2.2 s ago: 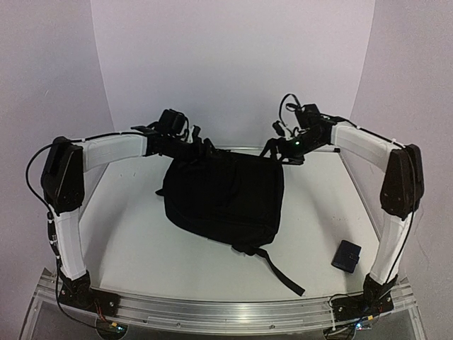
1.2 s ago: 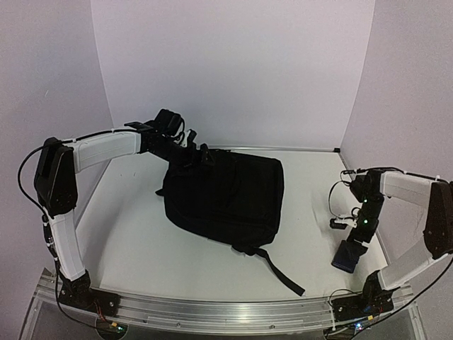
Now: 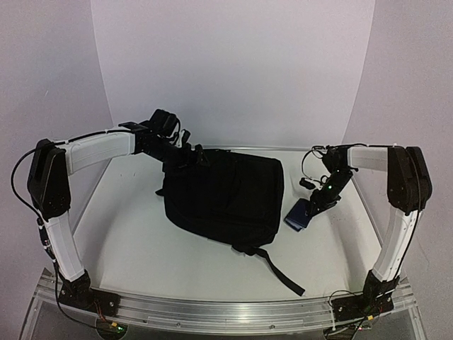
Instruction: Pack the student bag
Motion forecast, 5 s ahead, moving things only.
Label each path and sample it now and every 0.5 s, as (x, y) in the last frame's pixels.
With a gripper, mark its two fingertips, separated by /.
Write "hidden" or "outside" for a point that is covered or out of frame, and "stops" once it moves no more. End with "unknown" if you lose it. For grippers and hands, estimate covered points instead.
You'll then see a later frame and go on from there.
dark blue wallet: (299, 215) (297, 212) (302, 208) (303, 208) (301, 208) (301, 204) (300, 172) (287, 140) (261, 152) (229, 157) (197, 162)
robot's left gripper: (186, 174)/(208, 165) (189, 167)/(211, 158) (210, 157)/(226, 144) (200, 168)/(219, 155) (199, 170)/(218, 158) (198, 171)/(217, 159) (199, 163)/(218, 151) (228, 147)/(249, 168) (252, 154)/(257, 177) (250, 164)/(251, 167) (183, 147)/(185, 147)
robot's right gripper: (310, 215)/(315, 213) (317, 189)/(321, 188) (265, 158)/(267, 157) (310, 195)/(324, 186) (308, 204)/(319, 199) (310, 203)/(310, 203) (316, 168)/(316, 168) (296, 138)/(296, 138) (273, 151)/(273, 151) (269, 137)/(276, 150) (255, 139)/(268, 142)

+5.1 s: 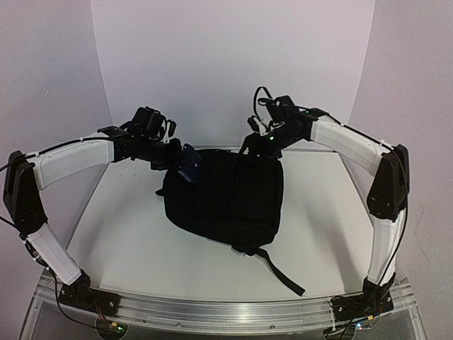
dark blue wallet: (188, 164) (193, 168) (202, 169) (221, 169) (233, 172) (239, 174) hidden hidden hidden hidden hidden
black backpack: (224, 197) (224, 197) (224, 197) (229, 197) (231, 198) (234, 198) (238, 197) stops
robot's left gripper: (185, 161)/(187, 160) (189, 165)/(192, 164) (199, 168)/(201, 167) (221, 167)/(222, 166) (228, 177)/(229, 176) (242, 174)/(243, 173) (253, 187)/(254, 186) (246, 186)/(253, 179) (229, 171)/(239, 166) (231, 173)/(246, 171) (235, 178)/(257, 182)
robot's right gripper: (240, 157)/(253, 158) (233, 174)/(244, 175) (239, 172)/(239, 172) (242, 165)/(242, 165) (245, 166)/(245, 166) (251, 163)/(251, 163) (252, 165)/(252, 165) (256, 164)/(256, 164) (254, 162)/(262, 164) (268, 154)/(276, 155) (273, 178)/(279, 179)

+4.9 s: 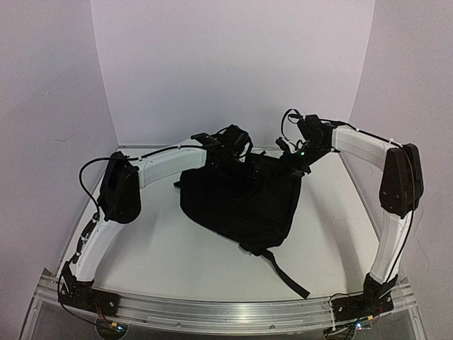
black backpack: (240, 197) (235, 199) stops
robot's left gripper: (235, 178)/(259, 182) (232, 181)/(237, 182) (228, 181)/(229, 181) (233, 178)/(234, 178) (227, 175)/(238, 168) (225, 171)/(235, 165) (215, 152)/(228, 146) (215, 157)/(228, 151) stops
robot's right gripper: (273, 177)/(279, 178) (273, 179)/(279, 180) (252, 171)/(257, 171) (238, 187)/(240, 188) (258, 157)/(264, 158) (238, 187)/(244, 187) (259, 152)/(271, 157) (250, 162)/(258, 167) (249, 158)/(255, 162) (247, 160)/(256, 166) (246, 161)/(249, 163)

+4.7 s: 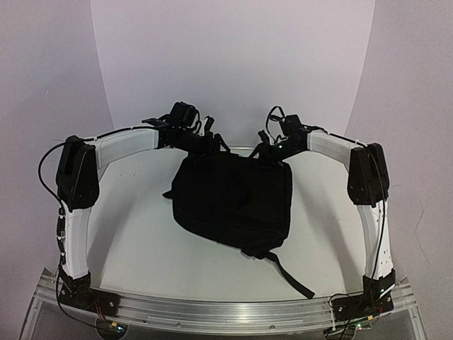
black backpack: (233, 200) (233, 200) (234, 200) (235, 200) (235, 200) (234, 200) (231, 204) (228, 208) stops
robot's left gripper: (215, 158)/(229, 152) (215, 158)/(229, 152) (214, 157)/(227, 152) (218, 151)/(234, 146) (206, 162)/(218, 163) (188, 175)/(202, 174) (183, 165)/(197, 163) (175, 195)/(177, 194) (187, 150)/(207, 147) (211, 170)/(223, 169) (214, 171)/(215, 171)
robot's right gripper: (248, 162)/(255, 166) (246, 160)/(248, 162) (255, 154)/(256, 155) (252, 171)/(253, 171) (251, 171)/(252, 171) (241, 172)/(242, 172) (242, 177)/(242, 177) (237, 170)/(237, 170) (236, 184)/(236, 184) (236, 183)/(236, 183) (240, 189)/(240, 189)

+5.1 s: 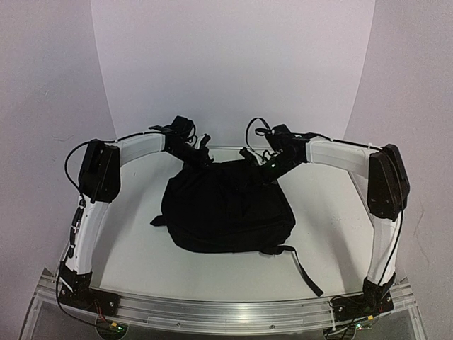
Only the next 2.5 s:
black backpack: (226, 208) (224, 202) (223, 196) (224, 196) (228, 198) (229, 198)
robot's left gripper: (212, 169)/(213, 169) (202, 165)/(202, 165) (190, 171)/(191, 170) (183, 194)/(191, 190) (183, 199)/(194, 192) (182, 190)/(204, 186)
robot's right gripper: (241, 191)/(241, 191) (248, 209)/(248, 209) (265, 176)/(265, 176) (266, 177)/(268, 176) (272, 186)/(284, 186) (282, 173)/(297, 175)

